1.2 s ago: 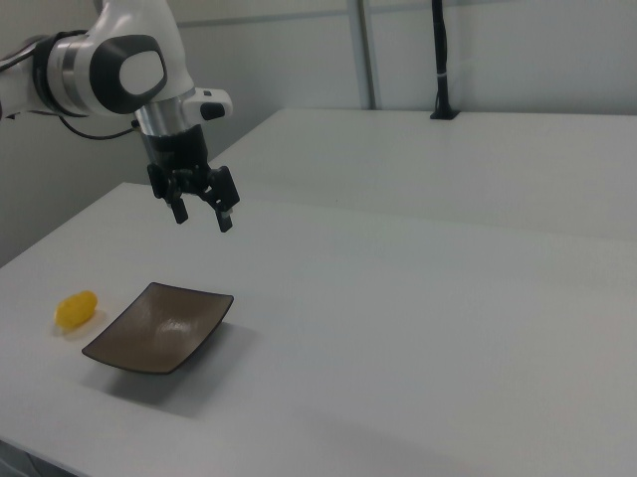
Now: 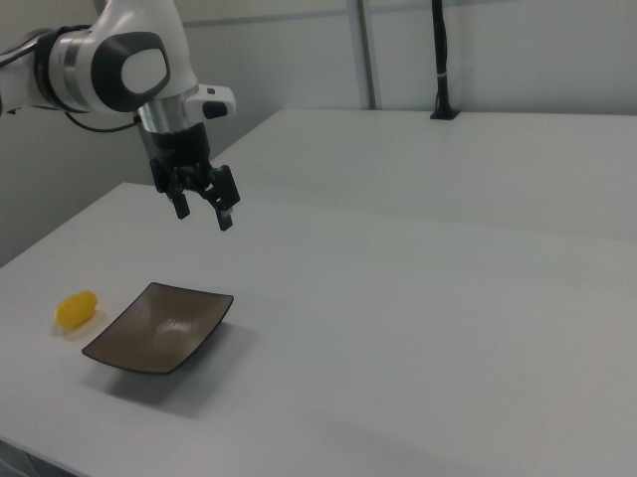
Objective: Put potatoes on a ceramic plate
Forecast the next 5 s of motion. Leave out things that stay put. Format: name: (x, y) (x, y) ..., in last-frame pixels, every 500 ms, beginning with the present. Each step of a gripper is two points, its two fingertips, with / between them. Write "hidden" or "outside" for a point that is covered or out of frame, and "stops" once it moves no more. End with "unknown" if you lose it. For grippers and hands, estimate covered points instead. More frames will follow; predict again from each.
yellow potato: (76, 310) (76, 310) (76, 310) (76, 310) (76, 310) (76, 310) (76, 310) (76, 306) (89, 300) (111, 293) (132, 290)
gripper: (227, 228)/(188, 218) (211, 214)/(175, 200) (164, 200)/(132, 184) (121, 223)/(91, 206) (99, 256)/(68, 240) (87, 288)/(54, 276) (87, 308)/(54, 298) (83, 311)/(60, 304) (85, 296)/(61, 291) (111, 281)/(85, 281) (144, 289)/(115, 290)

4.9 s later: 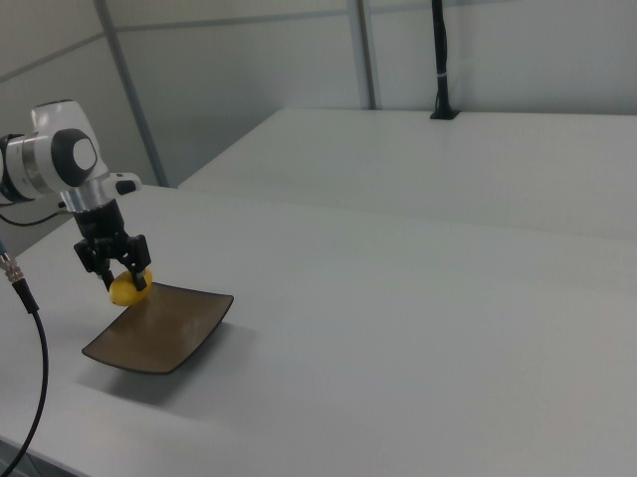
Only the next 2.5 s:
yellow potato: (130, 287) (138, 303) (146, 319) (150, 329) stops
gripper: (142, 288)/(115, 289) (147, 286)/(111, 287) (186, 270)/(152, 269) (223, 240)/(185, 231) (242, 232)/(203, 217) (240, 235)/(200, 224)

